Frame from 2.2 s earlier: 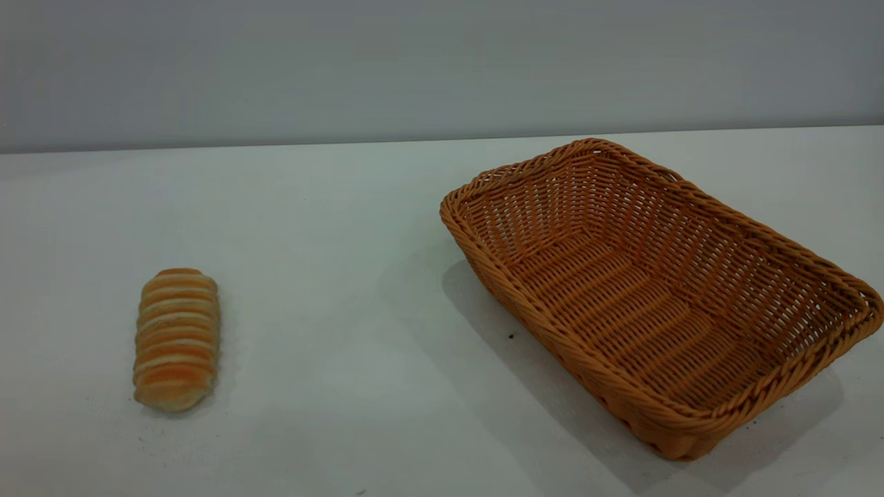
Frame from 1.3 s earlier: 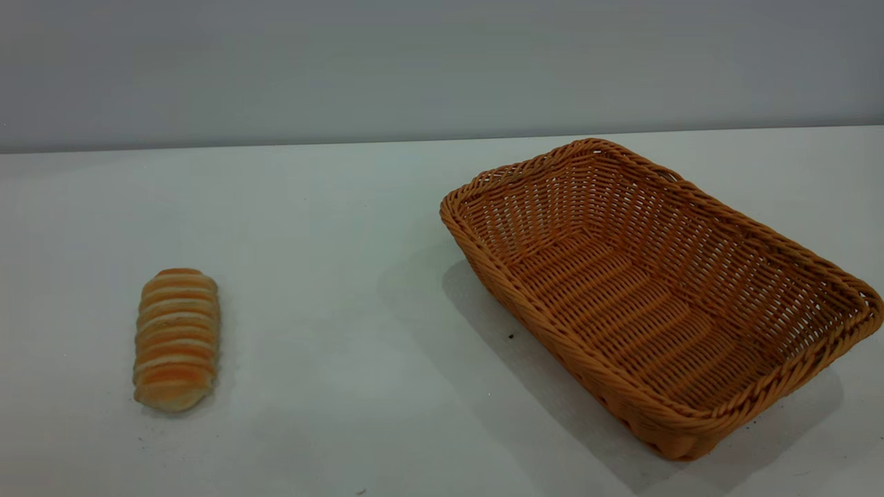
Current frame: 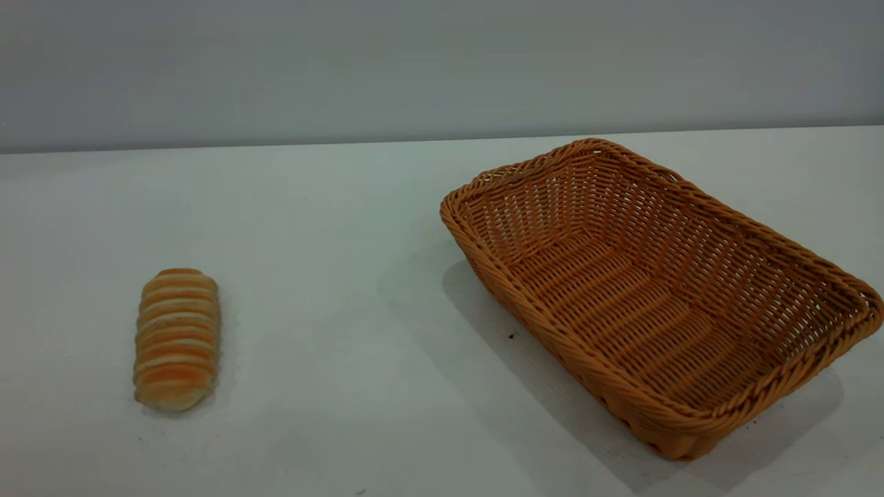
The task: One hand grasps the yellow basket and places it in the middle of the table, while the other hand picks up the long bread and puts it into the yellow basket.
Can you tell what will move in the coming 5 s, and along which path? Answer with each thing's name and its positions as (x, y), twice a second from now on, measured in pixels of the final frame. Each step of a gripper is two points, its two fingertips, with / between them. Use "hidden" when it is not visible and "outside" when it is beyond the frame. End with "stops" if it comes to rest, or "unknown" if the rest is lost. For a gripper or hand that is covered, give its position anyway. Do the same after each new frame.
woven wicker basket: (658, 294) (658, 294) (658, 294) (658, 294) (658, 294) (649, 299) (572, 327) (489, 303) (415, 318) (407, 322) (407, 322)
robot's left gripper: outside outside outside outside outside outside outside outside outside (7, 197)/(76, 175) (101, 238)/(161, 216)
robot's right gripper: outside outside outside (794, 276)/(879, 303) (775, 325)/(858, 356) (757, 366)/(826, 393) (770, 359)/(776, 361) (661, 277)/(667, 278) (577, 283)/(599, 289) (566, 268)/(629, 255) (640, 116)/(696, 102)

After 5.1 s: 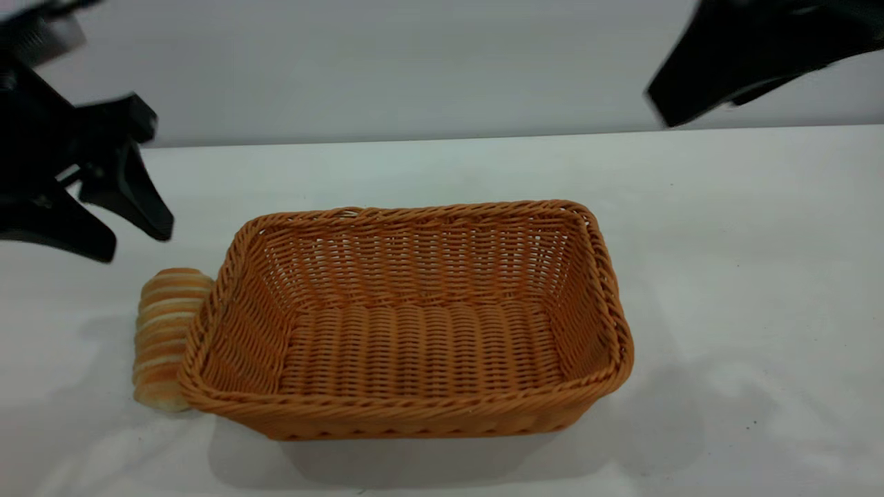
long ridged bread: (177, 340) (177, 339) (181, 337) (184, 334) (183, 293) (180, 215) (296, 266) (379, 307) (375, 317) stops
robot's left gripper: (109, 247)/(168, 227) (126, 272)/(183, 259) (103, 307)/(159, 293) (128, 348)/(182, 333) (173, 329)/(180, 328) (158, 208)/(165, 206) (300, 217)/(306, 217) (345, 255)/(390, 259) (260, 124)/(318, 135) outside outside
robot's right gripper: (664, 105)/(720, 89) (867, 9)/outside outside outside outside outside outside outside outside outside outside

